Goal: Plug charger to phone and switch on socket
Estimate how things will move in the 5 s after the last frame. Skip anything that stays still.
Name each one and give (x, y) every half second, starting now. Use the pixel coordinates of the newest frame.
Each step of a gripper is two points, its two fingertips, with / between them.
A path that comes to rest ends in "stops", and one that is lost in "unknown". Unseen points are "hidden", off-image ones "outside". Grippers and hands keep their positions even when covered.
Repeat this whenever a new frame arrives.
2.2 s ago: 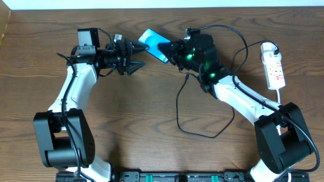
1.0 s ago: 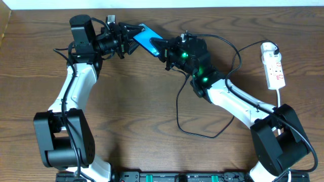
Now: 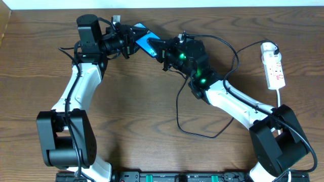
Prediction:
blue-screen smartphone: (147, 40) (145, 39) (144, 44) (140, 48) (127, 48) (121, 48) (121, 48) (121, 48) (121, 49) (122, 50) (123, 52)
black charging cable: (220, 94) (220, 94) (220, 94) (220, 94) (220, 94) (220, 94) (220, 94) (220, 94) (219, 94) (217, 92) (213, 90)
robot's left gripper: (149, 34)/(149, 30) (148, 32)/(148, 31) (146, 35)/(146, 35) (144, 42)/(144, 42) (120, 39)/(120, 38) (121, 40)/(121, 40) (121, 41)/(121, 40) (121, 41)/(121, 41) (121, 41)/(121, 41) (122, 42)/(122, 42) (125, 43)/(125, 43)
robot's right gripper: (148, 41)/(148, 41) (148, 40)/(148, 41) (161, 30)/(165, 51) (185, 62)/(200, 76) (187, 67)/(200, 72) (185, 62)/(197, 65) (187, 74)/(194, 77) (182, 80)/(187, 83) (181, 79)/(181, 79) (171, 77)/(171, 77) (162, 73)/(162, 73)

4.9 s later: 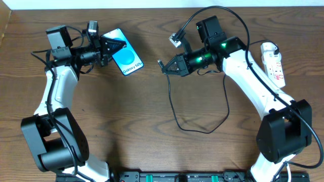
black charging cable: (215, 89) (209, 93) stops
robot's right gripper: (164, 71)/(164, 71) (150, 85)/(150, 85) (144, 83)/(144, 83) (144, 83)/(144, 83) (145, 86)/(145, 86) (144, 85)/(144, 85) stops

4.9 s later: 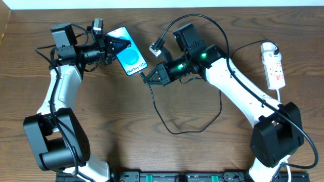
blue-screen smartphone: (127, 51) (127, 52) (128, 51) (128, 51) (129, 51) (128, 50) (129, 49) (134, 56) (153, 71) (153, 83) (158, 87)
black charging cable: (207, 91) (207, 92) (207, 91) (207, 91) (207, 91) (206, 90) (206, 90) (207, 94) (212, 102) (214, 106) (215, 107)
robot's left gripper: (130, 43)/(130, 43) (130, 43)/(130, 43) (130, 43)/(130, 43) (130, 43)/(130, 43) (132, 43)/(132, 43) (132, 42)/(132, 42) (134, 42)/(134, 41) (139, 48)/(139, 48) (158, 65)/(158, 65) (157, 79)/(157, 79) (161, 83)/(162, 83)
robot's right gripper: (145, 82)/(145, 82) (144, 84)/(144, 84) (145, 83)/(145, 83) (145, 83)/(145, 83) (145, 83)/(145, 83) (143, 80)/(143, 80) (142, 80)/(142, 80) (169, 70)/(174, 71) (187, 70)/(193, 70) (191, 72)/(197, 72) (191, 72)/(197, 72)

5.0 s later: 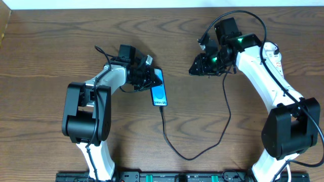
robot's left gripper: (161, 83)/(162, 83) (158, 85)/(162, 83) (155, 87)/(162, 84) (151, 87)/(160, 83) (144, 86)/(155, 82) (119, 79)/(131, 74) (101, 72)/(125, 63) stops
robot's right gripper: (191, 72)/(197, 72) (191, 72)/(197, 73) (191, 72)/(197, 73) (191, 72)/(197, 73) (192, 73)/(199, 73) (200, 68)/(203, 68) (260, 52)/(260, 52) (290, 53)/(290, 53) (286, 58)/(286, 58) (283, 63)/(283, 63) (283, 62)/(283, 62)

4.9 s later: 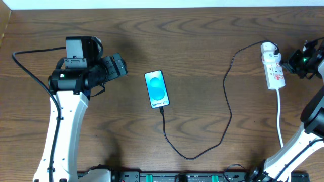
robot's right gripper: (282, 62)/(282, 62) (282, 61)/(282, 61) (280, 61)/(280, 61) (280, 61)/(280, 61) (279, 62)/(279, 62) (278, 62)/(278, 62) (278, 62)/(278, 62) (277, 64)/(277, 64) (279, 62)/(279, 62) (297, 42)/(297, 42) (245, 71)/(273, 69)

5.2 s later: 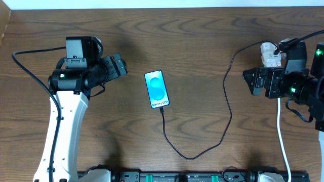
robot's left gripper: (101, 72)/(124, 63) (101, 72)/(124, 63) (101, 72)/(124, 63) (101, 72)/(124, 63) (101, 72)/(124, 63) (101, 72)/(124, 63) (101, 72)/(124, 63) (98, 72)/(122, 63) (91, 81)/(117, 78) (94, 96)/(121, 97) (98, 101)/(125, 103)
robot's right gripper: (245, 73)/(274, 71) (249, 73)/(279, 71) (240, 80)/(271, 68) (232, 105)/(260, 94) (229, 109)/(256, 98) stops

